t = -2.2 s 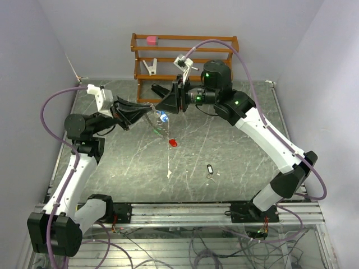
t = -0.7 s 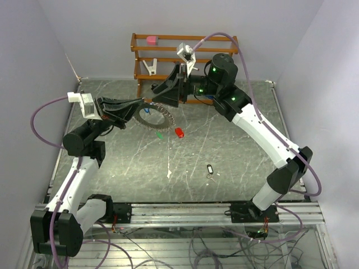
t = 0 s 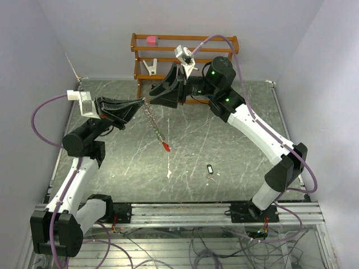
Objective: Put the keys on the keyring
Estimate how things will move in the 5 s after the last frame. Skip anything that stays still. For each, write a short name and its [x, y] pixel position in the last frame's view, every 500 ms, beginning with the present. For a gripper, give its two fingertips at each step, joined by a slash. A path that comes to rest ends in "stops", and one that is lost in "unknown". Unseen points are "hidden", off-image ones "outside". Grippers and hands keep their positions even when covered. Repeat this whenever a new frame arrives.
large metal disc keyring: [154, 120] [145, 116] [146, 119] [150, 119] [151, 115] [163, 116] [172, 120] [172, 119] [160, 132] [175, 137] [168, 139]
key with red tag: [166, 146] [152, 137] [150, 144] [164, 144] [157, 138] [166, 139] [171, 144] [161, 137] [142, 148] [169, 157] [156, 154]
key with green tag: [158, 133] [146, 128] [142, 131] [153, 133] [147, 124] [166, 125] [182, 131] [180, 128] [158, 142] [185, 144] [175, 147]
key with blue tag: [148, 111] [145, 110] [145, 111] [147, 111] [150, 109] [163, 111] [174, 113] [170, 119] [169, 128] [173, 132] [171, 137]
robot's left gripper: [142, 100]/[142, 100] [143, 99]/[143, 99] [143, 99]/[143, 99] [143, 99]/[143, 99] [139, 90]/[145, 102] [140, 88]/[148, 102] [150, 106]/[159, 120] [159, 113]/[167, 128] [167, 113]/[169, 132] [167, 118]/[166, 134] [168, 117]/[167, 130]
robot's right gripper: [150, 101]/[149, 94] [144, 102]/[144, 100] [144, 103]/[144, 99] [145, 102]/[145, 101] [149, 99]/[149, 99] [160, 95]/[160, 95] [170, 104]/[171, 103] [169, 111]/[169, 111] [167, 120]/[167, 119] [171, 124]/[172, 124] [168, 129]/[169, 129]

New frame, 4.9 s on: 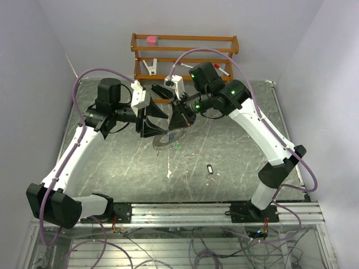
large metal disc keyring: [169, 138] [162, 146] [163, 146] [164, 145] [165, 145] [164, 150] [168, 153] [168, 154] [167, 148] [173, 128] [174, 129]
key with red tag: [158, 152] [147, 167] [150, 166] [153, 165] [158, 163] [153, 171] [166, 174] [166, 176] [162, 172] [170, 150] [174, 156]
key with green tag: [177, 146] [163, 154] [164, 154] [165, 154] [168, 153] [164, 158] [175, 155] [172, 159] [165, 157] [170, 139] [176, 141]
key with blue tag: [171, 137] [170, 138] [170, 139] [169, 139] [169, 140] [169, 144] [171, 147] [173, 147] [172, 142] [176, 122] [177, 121]
robot's left gripper: [168, 117]/[167, 132] [168, 121]/[167, 129] [168, 127]/[168, 127] [168, 127]/[168, 129] [168, 129]/[168, 130] [167, 134]/[167, 134] [167, 139]/[167, 139] [167, 138]/[167, 138] [169, 134]/[169, 134] [172, 115]/[172, 115] [172, 112]/[172, 112]
robot's right gripper: [169, 128]/[169, 128] [168, 129]/[168, 129] [168, 129]/[168, 128] [168, 129]/[168, 128] [168, 130]/[168, 129] [167, 135]/[167, 134] [167, 140]/[167, 139] [167, 139]/[167, 137] [176, 124]/[178, 119] [181, 134]/[184, 128] [178, 123]/[181, 116]

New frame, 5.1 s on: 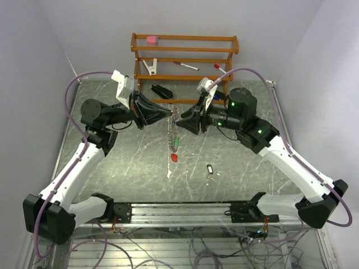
key with red tag: [174, 157] [172, 159] [165, 153] [177, 159] [179, 156] [182, 154] [179, 153] [164, 157] [172, 157] [180, 156] [175, 157]
key with green tag: [177, 142] [168, 143] [167, 139] [170, 142] [170, 143] [169, 143] [169, 143] [172, 141] [165, 140] [167, 143] [167, 143]
robot's right gripper: [177, 122]/[180, 116] [174, 125]/[176, 118] [168, 124]/[171, 117] [169, 122]/[169, 121] [175, 119]/[176, 118] [173, 118]/[174, 117] [174, 121]/[174, 121] stops

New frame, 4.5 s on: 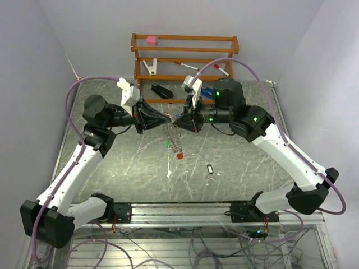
large metal disc keyring: [174, 133] [172, 133] [170, 133] [171, 135] [170, 137] [170, 136] [165, 134] [166, 155] stops
key with red tag: [180, 156] [175, 157] [170, 158] [170, 161] [168, 160] [168, 154] [164, 154] [167, 179] [168, 175] stops
key with green tag: [167, 143] [167, 143] [167, 142] [168, 145] [172, 145] [178, 140] [169, 138] [149, 155] stops
key with blue tag: [178, 117] [177, 115] [176, 114] [174, 117] [172, 120] hidden hidden hidden [179, 157] stops
robot's left gripper: [170, 119]/[170, 119] [170, 117]/[170, 117] [169, 119]/[169, 119] [169, 120]/[169, 120] [165, 122]/[166, 128] [146, 106]/[152, 114] [118, 81]/[128, 86] [122, 87]/[131, 92] [123, 91]/[132, 96] [113, 95]/[123, 98] [107, 95]/[127, 102]
robot's right gripper: [173, 124]/[173, 123] [172, 123]/[172, 122] [171, 122]/[171, 121] [171, 125]/[171, 124] [171, 127]/[172, 126] [175, 137]/[176, 137] [159, 122]/[160, 122] [178, 156]/[181, 154] [193, 142]/[200, 140] [161, 153]/[166, 150] [168, 154]/[174, 152]

